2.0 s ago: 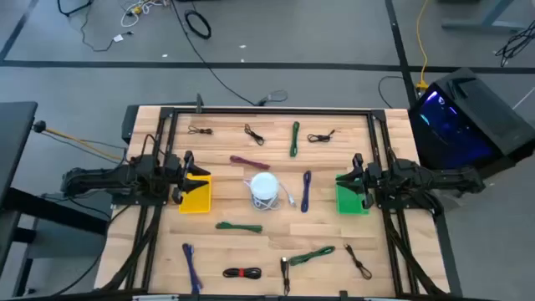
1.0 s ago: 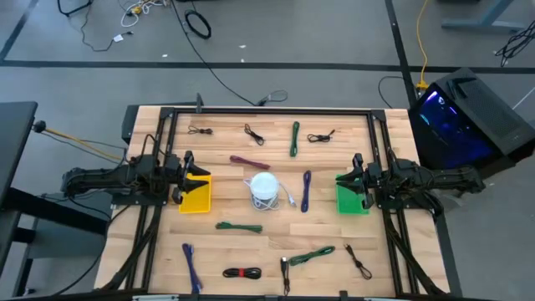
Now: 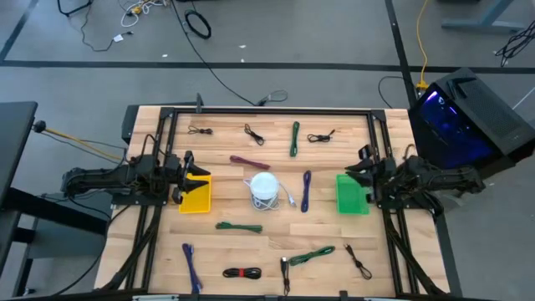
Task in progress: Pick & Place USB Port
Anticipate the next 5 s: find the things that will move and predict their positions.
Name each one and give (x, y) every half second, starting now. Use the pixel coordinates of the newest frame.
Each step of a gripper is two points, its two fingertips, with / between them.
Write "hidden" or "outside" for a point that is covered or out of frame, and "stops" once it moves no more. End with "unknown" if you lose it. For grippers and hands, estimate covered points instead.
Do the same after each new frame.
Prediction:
black USB cable: (320, 137) (320, 137) (320, 137) (320, 137) (320, 137) (320, 137) (320, 137) (311, 134) (300, 131) (289, 128) (267, 153)
robot's left gripper: (211, 175)/(209, 183) (209, 168)/(208, 176) (206, 154)/(207, 162) (205, 154)/(205, 162) (208, 160)/(208, 169) (208, 161)/(208, 169) (208, 161)/(208, 169) (209, 161)/(209, 169) (208, 158)/(208, 166) (204, 154)/(203, 163) (203, 158)/(200, 167)
robot's right gripper: (347, 172)/(347, 168) (359, 147)/(359, 144) (356, 129)/(358, 126) (328, 106)/(330, 104) (321, 135)/(322, 133) (319, 140)/(321, 137) (316, 140)/(323, 131) (312, 142)/(318, 134) (314, 140)/(314, 139) (291, 128)/(291, 128) (262, 159)/(262, 159)

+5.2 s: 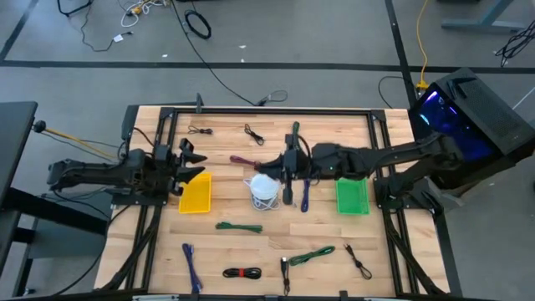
black USB cable: (257, 166) (272, 179) (286, 192) (321, 185) (348, 187) hidden hidden (349, 195) stops
robot's left gripper: (208, 159)/(206, 169) (229, 164)/(226, 175) (232, 165)/(230, 175) stops
robot's right gripper: (255, 171)/(255, 171) (245, 183)/(245, 183) (287, 193)/(287, 193) (323, 189)/(323, 189) (348, 190)/(349, 190) (355, 183)/(357, 183) (349, 178)/(357, 176) (326, 154)/(336, 151) (289, 134)/(297, 129) (288, 139)/(298, 134) (289, 143)/(299, 139)

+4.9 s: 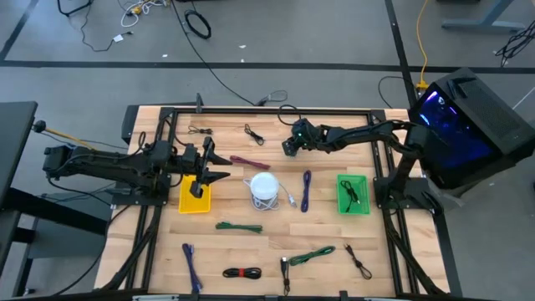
green cord bundle: (294, 139) (295, 139) (282, 133) (264, 146) (255, 167) (254, 169) (253, 170) (235, 166) (197, 162) (189, 176) (191, 187)
robot's left gripper: (233, 164)/(231, 174) (233, 164)/(231, 175) (233, 164)/(231, 175) (238, 163)/(236, 173) (243, 164)/(241, 175) (252, 163)/(250, 173) (259, 167)/(259, 169) (245, 153)/(245, 155) (201, 152)/(202, 153) (195, 169)/(196, 170) (197, 179)/(198, 179)
robot's right gripper: (289, 142)/(299, 138) (293, 144)/(297, 143) (283, 130)/(283, 129) (266, 156)/(266, 155) (257, 173)/(257, 172) (256, 175)/(256, 175) (256, 177)/(256, 175) (257, 179)/(259, 171) (264, 170)/(266, 164) stops

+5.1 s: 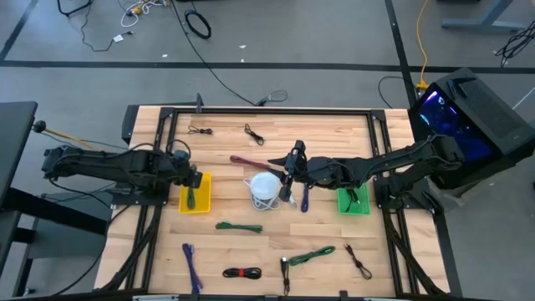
maroon cord bundle: (249, 162) (249, 162) (249, 162) (249, 162) (249, 162) (249, 162) (249, 162) (249, 162) (249, 162) (241, 156) (226, 151)
robot's left gripper: (196, 178)/(198, 179) (195, 178)/(200, 180) (195, 176)/(201, 179) (198, 175)/(207, 179) (198, 178)/(206, 182) (202, 165)/(210, 170) (217, 147)/(223, 157) (237, 151)/(237, 163) (242, 157)/(240, 168) (238, 160)/(238, 161) (216, 155)/(217, 156)

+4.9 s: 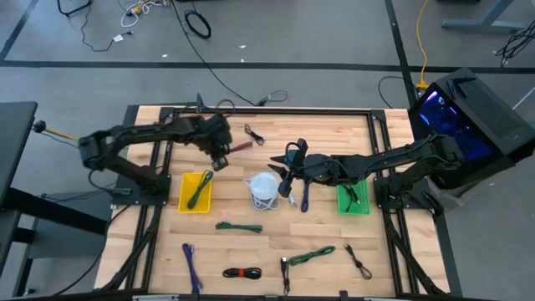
maroon cord bundle: (233, 150) (197, 155) (191, 171) (195, 185) stops
robot's left gripper: (223, 154)/(224, 156) (189, 165)/(190, 165) (186, 183)/(187, 183) (191, 197)/(192, 197) (189, 193)/(196, 197) (185, 155)/(191, 162) (185, 127)/(190, 135) (190, 133)/(192, 141) (201, 125)/(203, 133) (203, 130)/(205, 137) (206, 128)/(206, 129)

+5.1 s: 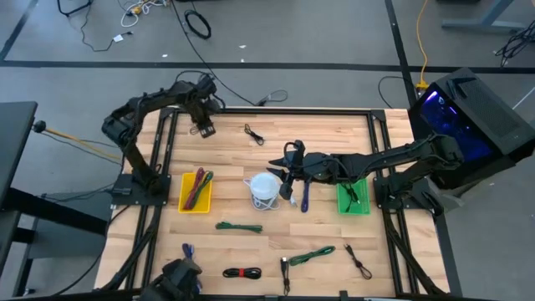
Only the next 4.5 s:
small black USB cable: (200, 129) (214, 139) (235, 155) (257, 166) (268, 163) (280, 155) (324, 167) (347, 182) (351, 188) (351, 189)
robot's left gripper: (207, 127)/(207, 128) (221, 123)/(221, 124) (238, 156)/(237, 157) (261, 163)/(261, 165) (270, 162)/(269, 168) (259, 157)/(257, 169) (241, 153)/(241, 163) (239, 153)/(239, 163) (238, 154)/(238, 164) (237, 147)/(238, 157)
robot's right gripper: (267, 169)/(269, 163) (264, 165)/(266, 160) (259, 165)/(261, 159) (256, 169)/(259, 158) (258, 165)/(258, 164) (276, 158)/(277, 157) (324, 170)/(325, 170) (346, 186)/(347, 186) (349, 195)/(350, 195) (347, 191)/(357, 190)

